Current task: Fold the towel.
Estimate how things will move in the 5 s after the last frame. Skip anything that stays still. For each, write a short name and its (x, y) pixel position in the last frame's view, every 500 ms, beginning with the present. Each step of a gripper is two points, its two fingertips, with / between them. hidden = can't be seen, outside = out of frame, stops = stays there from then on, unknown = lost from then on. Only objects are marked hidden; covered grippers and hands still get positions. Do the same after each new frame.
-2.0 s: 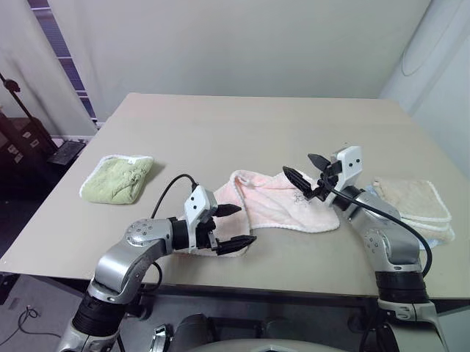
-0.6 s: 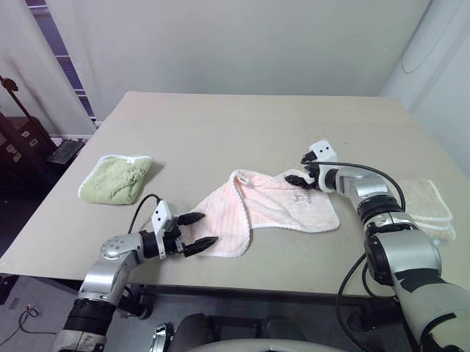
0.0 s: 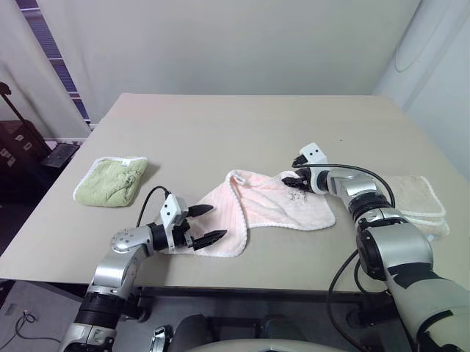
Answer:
pink towel: (254, 208) (255, 192) (267, 170) (276, 168) (285, 167) (288, 163) (263, 153) (261, 155) (259, 160) (256, 174) (247, 219)
left gripper: (214, 207)/(228, 231) (219, 197)/(233, 222) (233, 197)/(245, 221) (250, 208)/(258, 227) (266, 219)/(270, 232) (256, 213)/(260, 216) (192, 115)/(193, 117) (184, 119)/(185, 121) (177, 127)/(177, 129) (164, 146)/(164, 148) (157, 213)/(159, 216)
right gripper: (281, 180)/(289, 176) (293, 139)/(297, 137) (309, 99)/(311, 97) (319, 106)/(322, 104) (329, 113)/(332, 111) (333, 111)/(336, 109) (355, 125)/(358, 122) (352, 130)/(355, 128) (348, 137)/(351, 135) (342, 154)/(344, 153) (339, 210)/(342, 210)

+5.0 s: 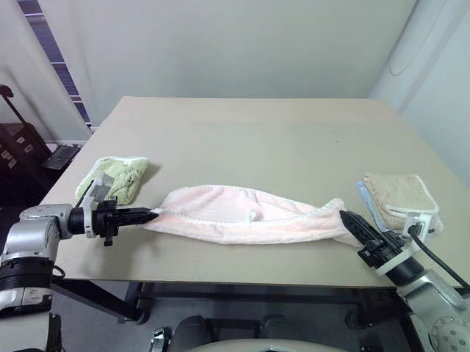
pink towel: (247, 219) (255, 221) (258, 219) (259, 217) (259, 218) (259, 218) (259, 218) (259, 216) (267, 216) stops
left gripper: (157, 213)/(159, 216) (165, 199)/(167, 202) (172, 190)/(174, 192) (174, 186)/(175, 187) (174, 183)/(178, 188) (174, 175)/(186, 187) (192, 185)/(199, 200) (198, 188)/(205, 205) (193, 191)/(201, 208) (187, 189)/(193, 205) (196, 184)/(199, 201)
right gripper: (339, 210)/(342, 210) (342, 207)/(345, 207) (346, 204)/(349, 204) (339, 201)/(342, 201) (332, 201)/(336, 202) (334, 196)/(335, 201) (337, 228)/(334, 245) (336, 220)/(342, 243) (347, 224)/(351, 234) (358, 229)/(361, 232) (346, 215)/(348, 217)

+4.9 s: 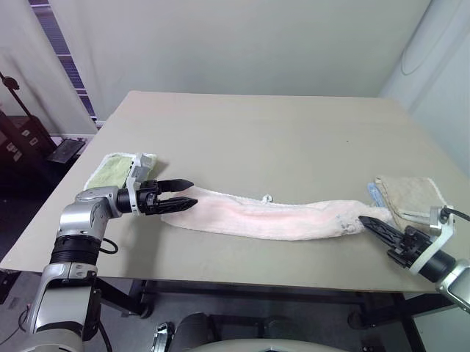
pink towel: (272, 218) (249, 212) (238, 212) (238, 212) (238, 213) (238, 213) (235, 213) (234, 213) (234, 213) (238, 213) (239, 213)
left gripper: (195, 184)/(198, 201) (199, 186)/(202, 203) (200, 187)/(203, 206) (229, 196)/(232, 208) (259, 204)/(261, 209) (270, 213)/(271, 216) (236, 196)/(238, 205) (179, 215)/(183, 216) (162, 223)/(172, 207) (167, 220)/(180, 200) (175, 213)/(182, 205)
right gripper: (358, 216)/(361, 219) (297, 208)/(299, 210) (259, 227)/(261, 228) (267, 213)/(269, 214) (275, 200)/(277, 201) (275, 201)/(278, 200) (271, 198)/(277, 195) (258, 191)/(271, 185) (252, 189)/(267, 185) (258, 189)/(273, 187) (260, 187)/(276, 187)

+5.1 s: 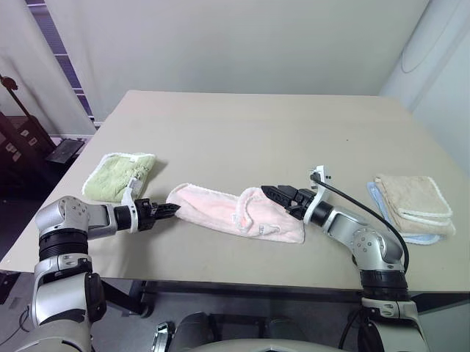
pink towel: (239, 213) (246, 213) (261, 210) (269, 214) (270, 214) (274, 213) stops
left gripper: (177, 211)/(181, 206) (189, 206)/(192, 204) (249, 198)/(252, 197) (283, 215)/(285, 218) (286, 201)/(288, 212) (261, 195)/(263, 199) (265, 204)/(267, 206) (265, 212)/(266, 214) (230, 186)/(231, 188) (229, 192)/(231, 191) (243, 209)/(254, 204)
right gripper: (261, 187)/(277, 186) (275, 184)/(289, 181) (312, 173)/(319, 174) (321, 179)/(324, 179) (313, 179)/(315, 180) (285, 173)/(288, 172) (271, 190)/(273, 189) (272, 205)/(274, 203) (287, 189)/(289, 188) (307, 189)/(310, 188) (318, 198)/(321, 197)

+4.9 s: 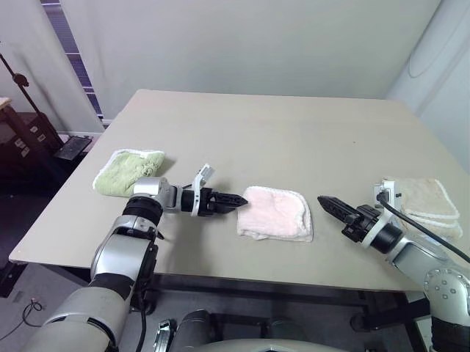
pink towel: (275, 213) (283, 216) (296, 218) (285, 195) (232, 151) (165, 123) (132, 139) (132, 155) (113, 157) (119, 162) (110, 164)
left gripper: (238, 207)/(248, 202) (264, 218)/(278, 210) (281, 221)/(287, 218) (271, 195)/(275, 194) (220, 155)/(223, 152) (157, 131)/(159, 127) (125, 145)/(127, 141) (126, 163)/(128, 158) (109, 166)/(109, 161) (120, 168)/(122, 164) (117, 192)/(117, 175)
right gripper: (317, 197)/(320, 197) (321, 202)/(324, 201) (325, 198)/(328, 198) (322, 195)/(325, 195) (306, 190)/(309, 189) (286, 184)/(289, 184) (280, 186)/(283, 185) (280, 191)/(283, 189) (283, 194)/(286, 193) (283, 192)/(286, 191) (284, 190)/(287, 189)

